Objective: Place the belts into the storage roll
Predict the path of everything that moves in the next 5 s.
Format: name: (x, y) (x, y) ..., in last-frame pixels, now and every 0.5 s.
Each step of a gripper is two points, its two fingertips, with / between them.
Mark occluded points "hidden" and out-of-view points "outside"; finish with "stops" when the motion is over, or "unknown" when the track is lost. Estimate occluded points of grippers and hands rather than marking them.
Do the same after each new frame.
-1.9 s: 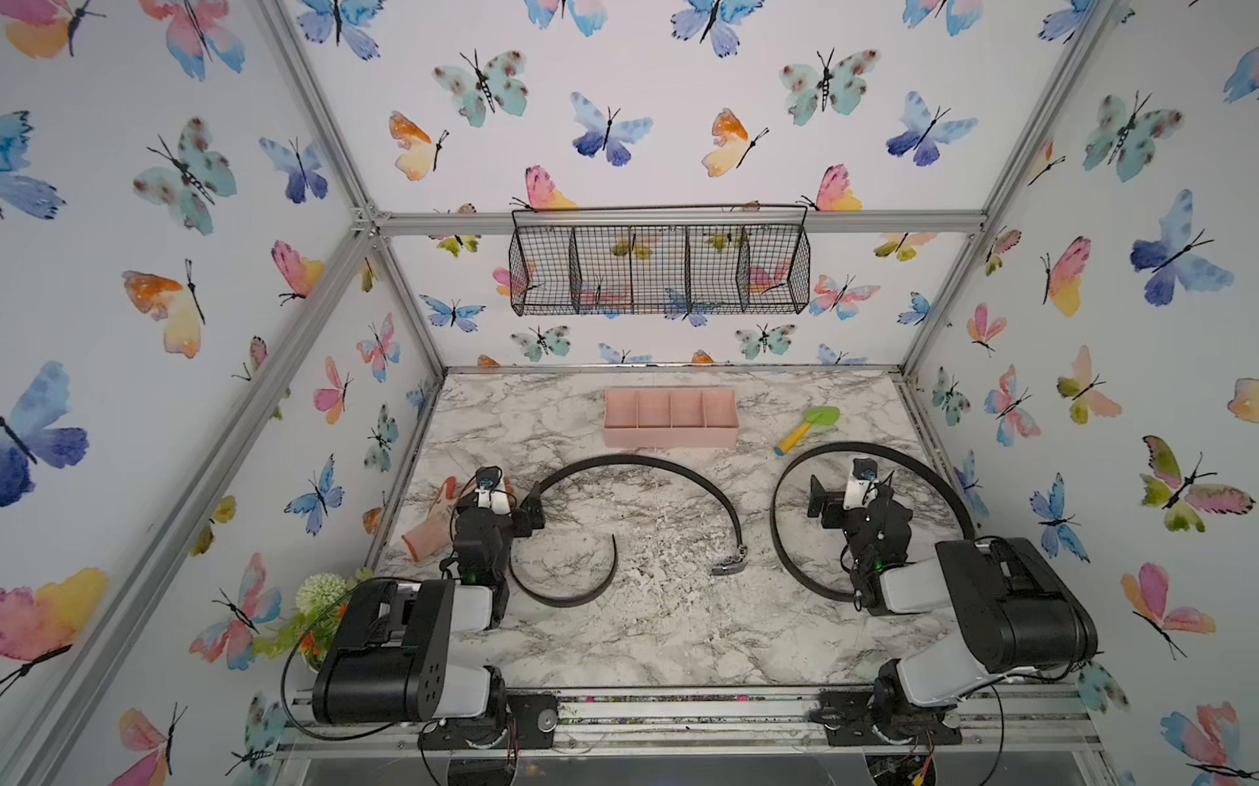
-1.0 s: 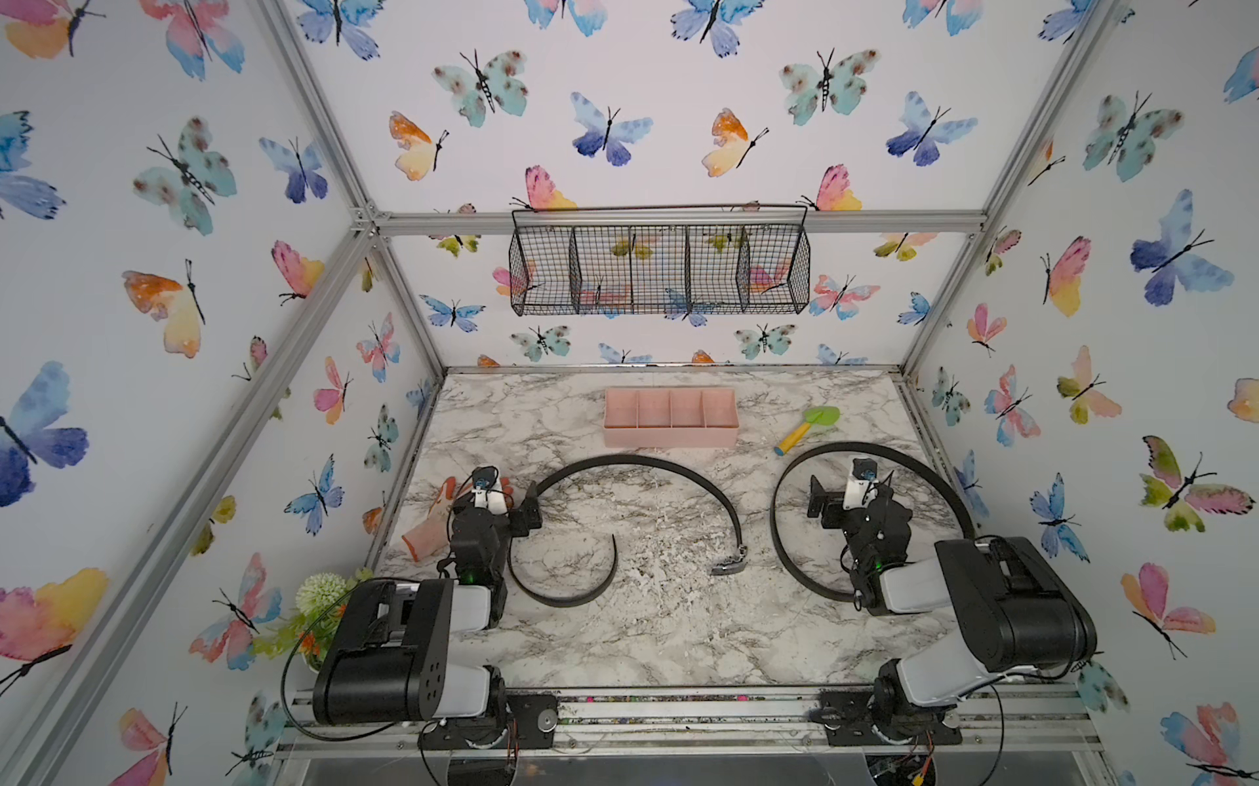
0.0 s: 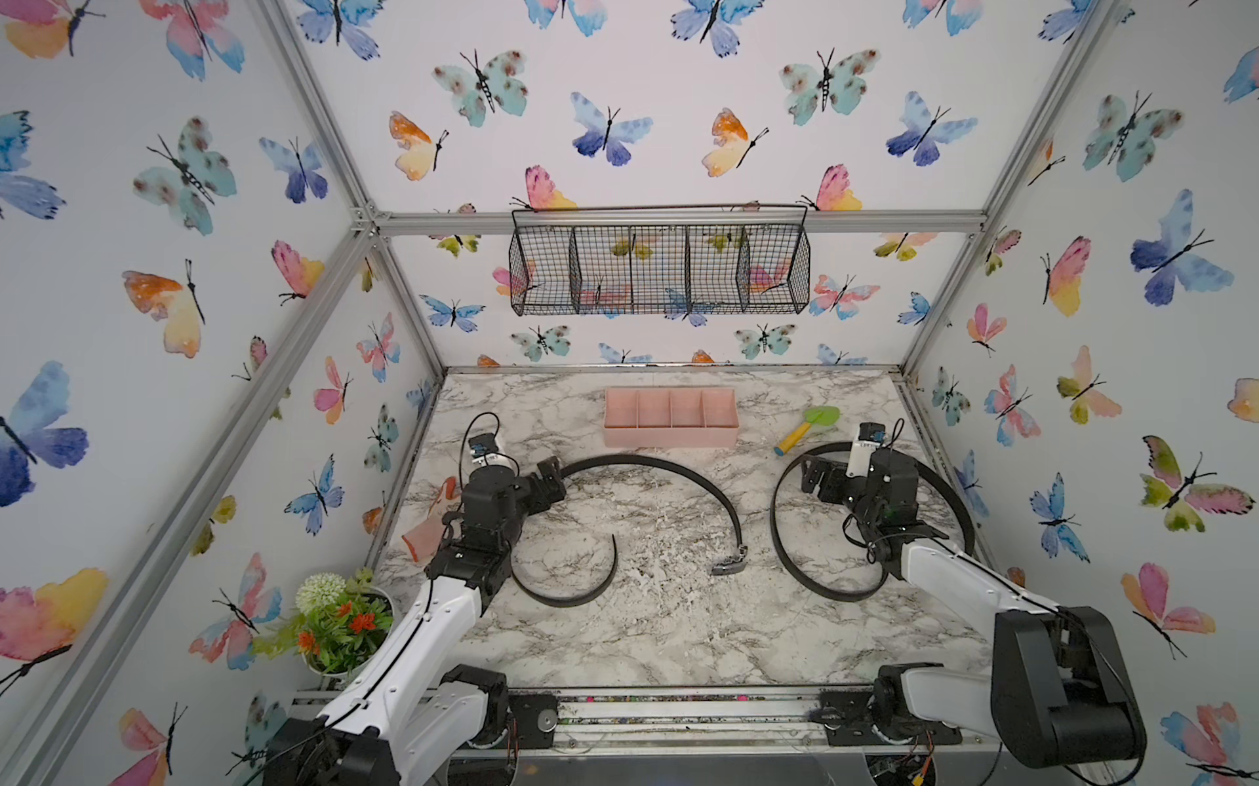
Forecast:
black belt with silver buckle: (620, 519) (620, 519) (620, 519) (622, 523) (640, 536) (643, 540) (643, 540) stops
robot's left gripper: (502, 475)/(551, 458) (591, 544)/(642, 546) (587, 573)/(615, 572) (606, 563)/(612, 562) (656, 535)/(658, 533) (627, 536)/(673, 520) (607, 494)/(650, 521) (632, 505)/(640, 556) (661, 509)/(659, 556) (674, 516)/(672, 550) (665, 529)/(665, 539)
robot's right gripper: (804, 455)/(848, 462) (714, 480)/(753, 474) (692, 489)/(724, 479) (713, 494)/(718, 493) (717, 540)/(721, 540) (703, 544)/(733, 543) (711, 538)/(753, 533) (732, 533)/(776, 528) (738, 534)/(784, 529) stops

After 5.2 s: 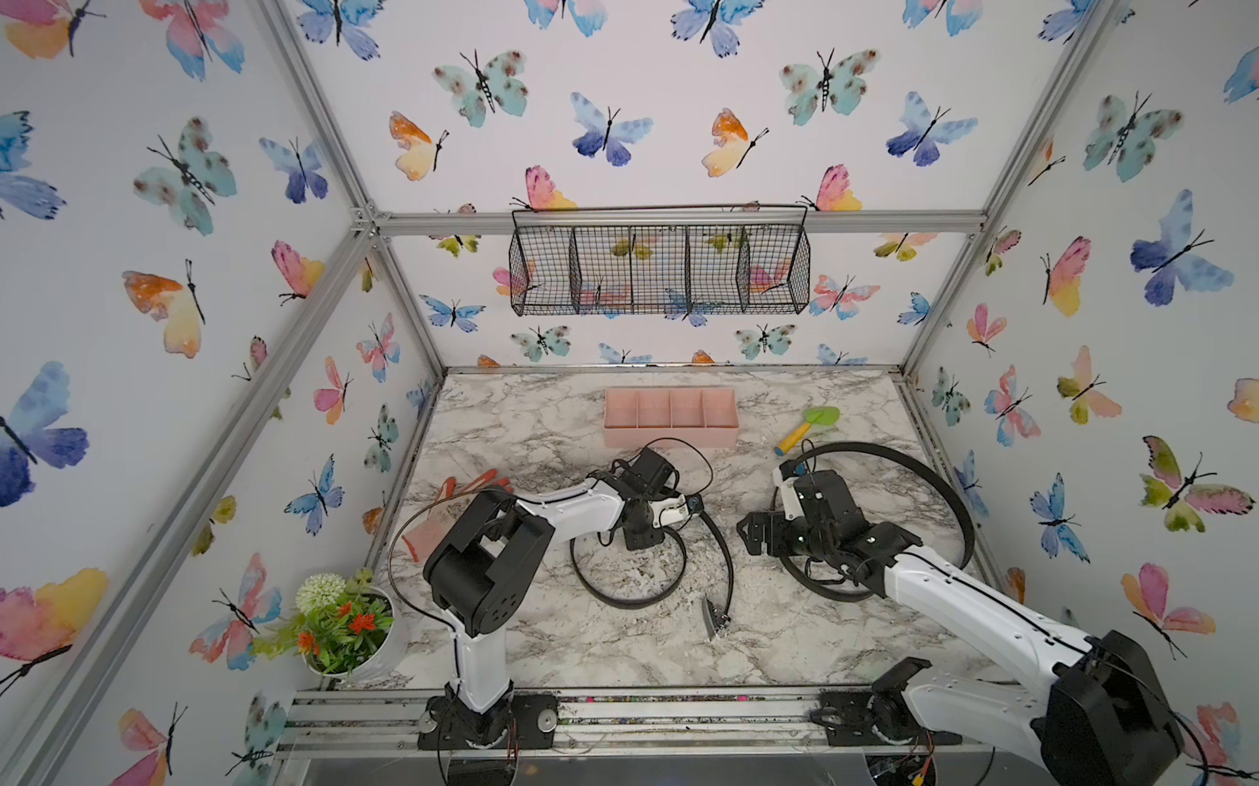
robot's left gripper: (650, 525)/(651, 531) (632, 526)/(638, 539) (650, 525)/(657, 552) (665, 507)/(673, 547) (674, 531)/(675, 539) (635, 532)/(636, 534) (630, 536)/(631, 537) (614, 513)/(616, 513) (632, 501)/(634, 501) (623, 526)/(625, 526) (632, 523)/(634, 522)
robot's right gripper: (736, 525)/(780, 523) (714, 532)/(754, 530) (708, 531)/(747, 530) (708, 533)/(748, 531) (709, 536)/(749, 534) (703, 524)/(739, 520) (693, 513)/(705, 509) (713, 523)/(718, 523) (692, 564)/(695, 566) (694, 553)/(701, 556) (687, 552)/(701, 558)

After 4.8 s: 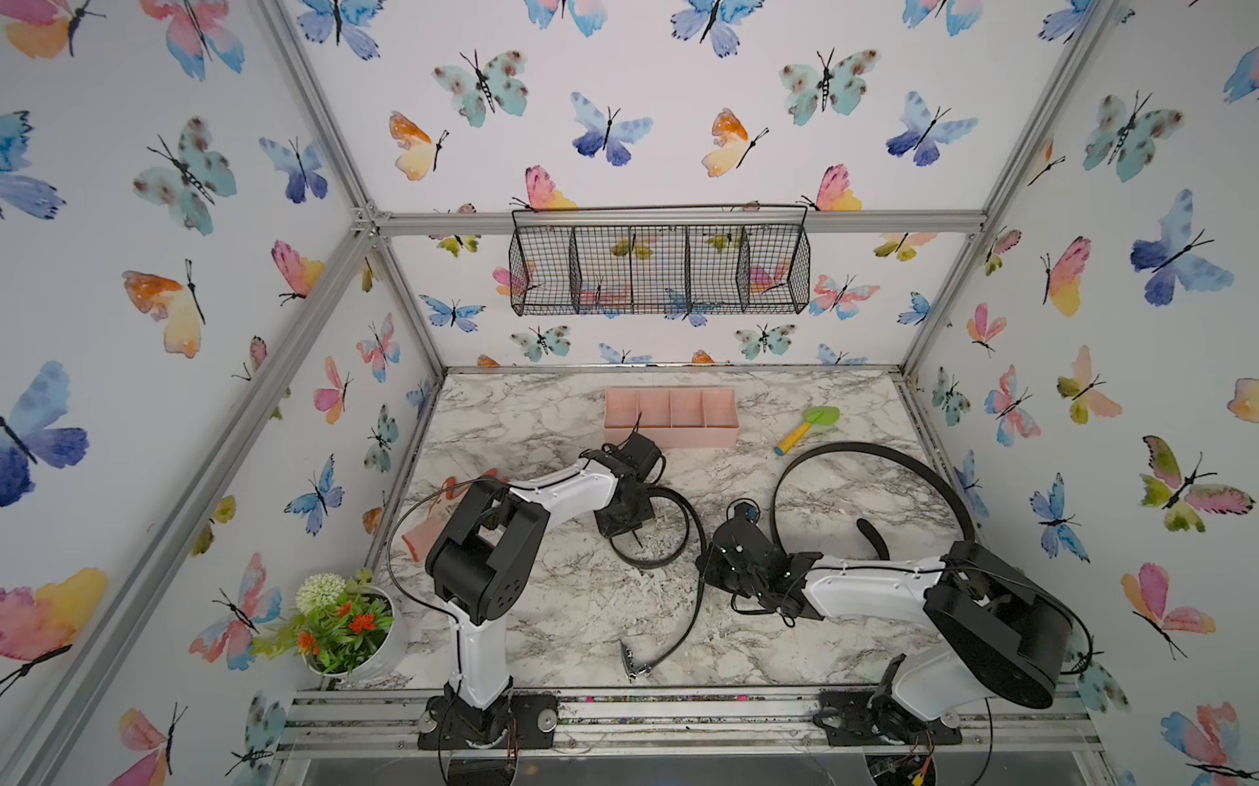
robot's left gripper: (628, 525)/(630, 524) (638, 521)/(640, 520) (640, 522)/(642, 521) (645, 526)/(646, 525) (646, 527)/(647, 526) (649, 528)/(651, 527) (646, 536)/(655, 530) (635, 537)/(669, 515) (604, 535)/(641, 500) (647, 597)/(689, 560) (664, 636)/(710, 603)
robot's right gripper: (694, 557)/(700, 560) (676, 544)/(707, 545) (666, 544)/(690, 523) (658, 540)/(672, 524) (653, 541)/(664, 528) (652, 534)/(657, 529) (655, 531)/(656, 530) (659, 529)/(660, 528) (666, 521)/(667, 520) (673, 526)/(674, 524) (685, 516)/(686, 515)

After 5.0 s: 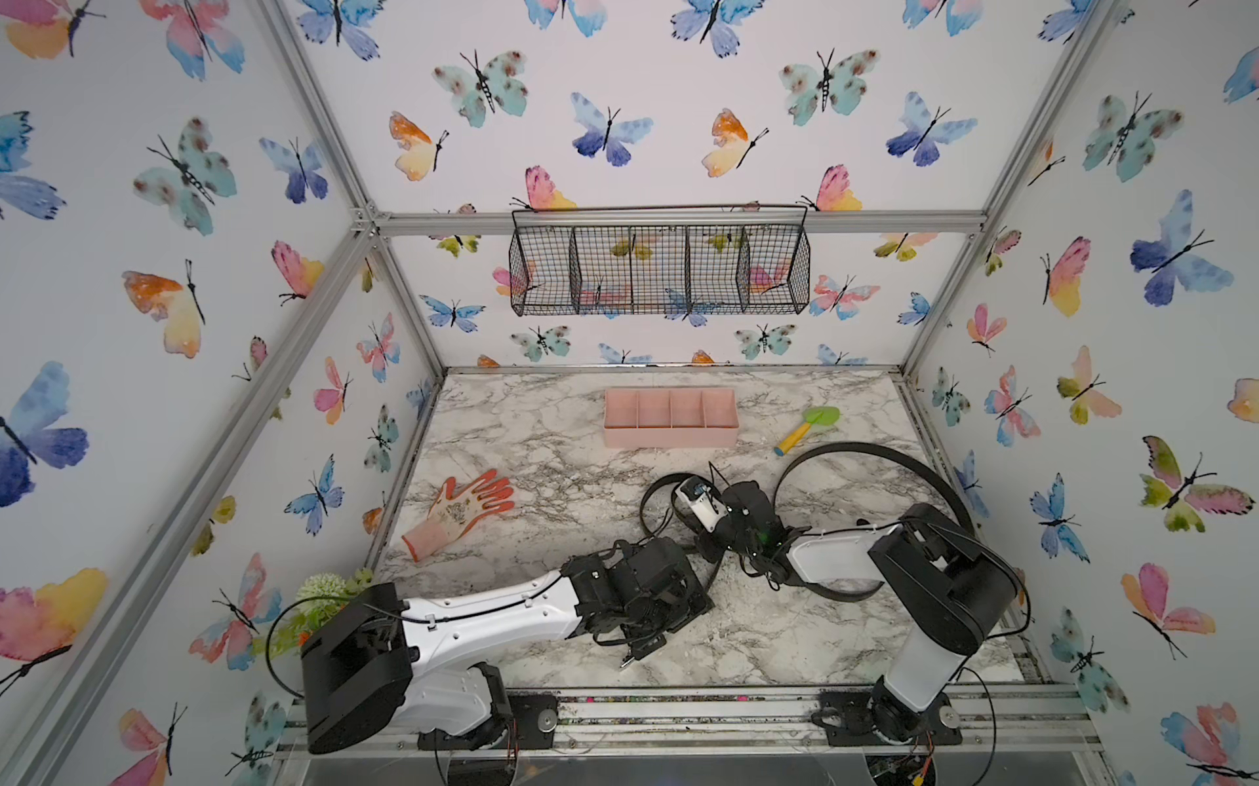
black belt with silver buckle: (677, 546) (673, 546) (672, 540) (671, 535) (667, 533) (636, 547) (626, 564) (627, 570) (641, 562) (632, 550) (655, 564)
robot's left gripper: (664, 636)/(710, 603) (669, 631)/(712, 597) (637, 605)/(674, 569) (643, 593)/(657, 580) (599, 562)/(609, 555) (553, 518)/(563, 514) (576, 485)/(585, 481) (596, 479)/(605, 477) (643, 460)/(651, 459) (658, 453)/(665, 453) (701, 489)/(709, 491)
robot's right gripper: (685, 516)/(686, 515) (685, 517)/(686, 516) (686, 521)/(687, 520) (685, 522)/(686, 522) (681, 528)/(682, 527) (648, 563)/(649, 562) (635, 604)/(636, 603) (626, 610)/(626, 608) (631, 605)/(632, 603) (616, 593)/(616, 592) (632, 604)/(633, 602)

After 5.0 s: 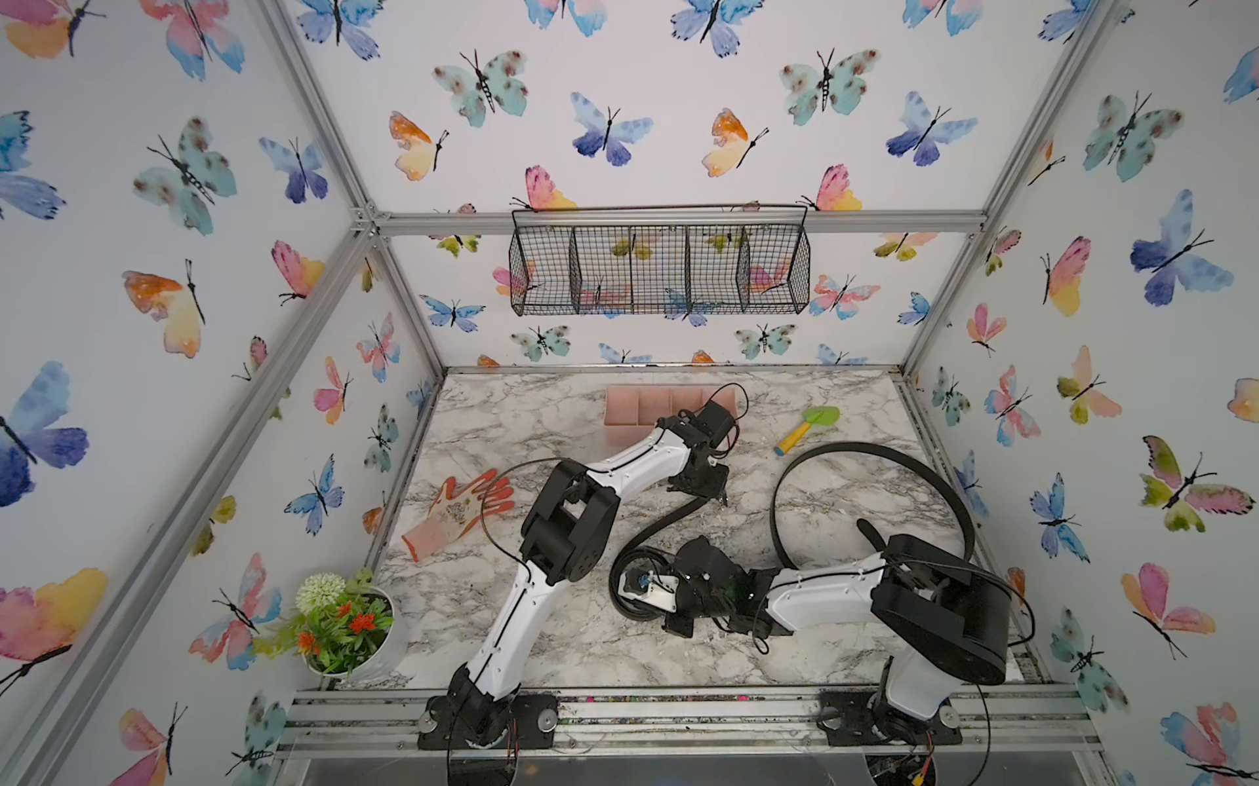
robot's left gripper: (701, 489)/(709, 491) (653, 477)/(696, 485) (585, 516)/(632, 517) (603, 524)/(638, 524) (614, 539)/(629, 540) (617, 537)/(619, 537) (632, 499)/(634, 500) (639, 512)/(641, 513) (634, 516)/(636, 517) (653, 505)/(655, 506) (677, 524)/(679, 526)

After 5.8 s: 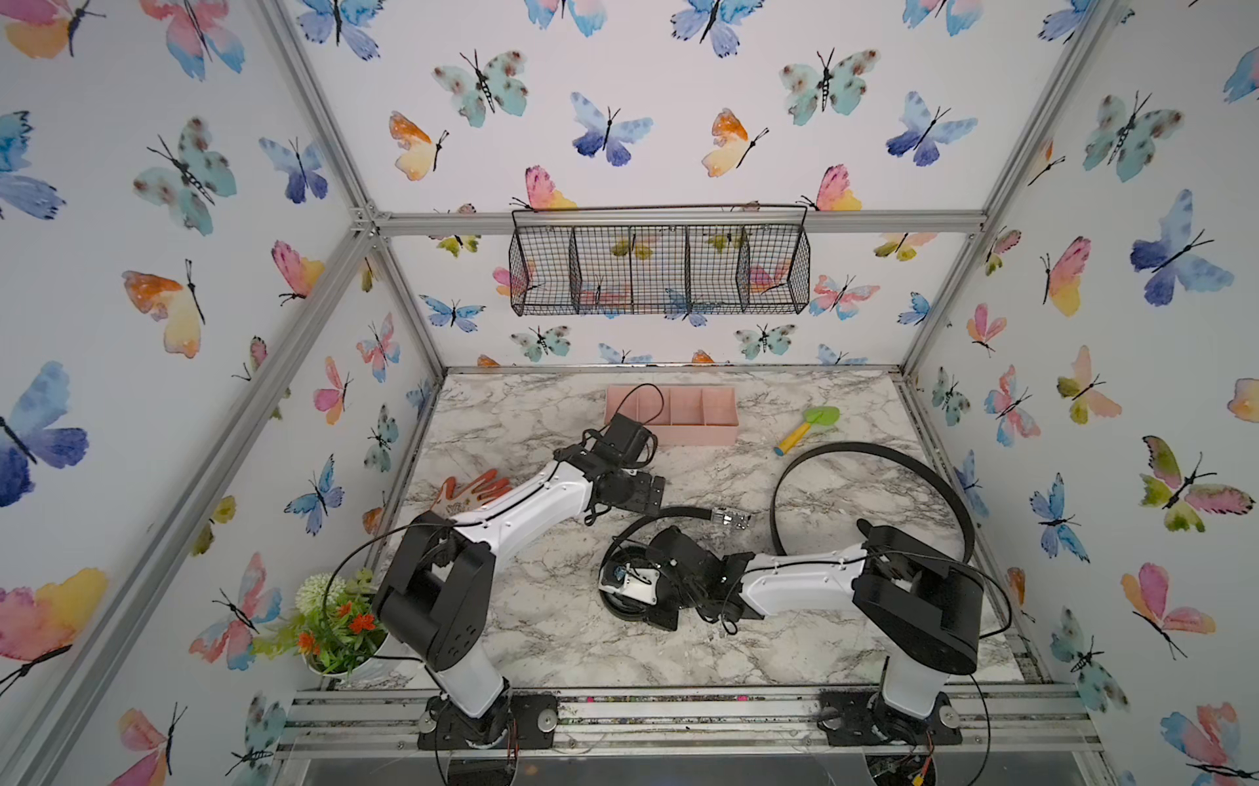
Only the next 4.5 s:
robot's left gripper: (608, 487)/(656, 498) (567, 555)/(612, 548) (592, 573)/(615, 567) (605, 574)/(620, 571) (601, 575)/(629, 571) (602, 580)/(629, 575) (589, 586)/(618, 578) (581, 605)/(607, 592) (590, 614)/(615, 601) (594, 612)/(611, 603)

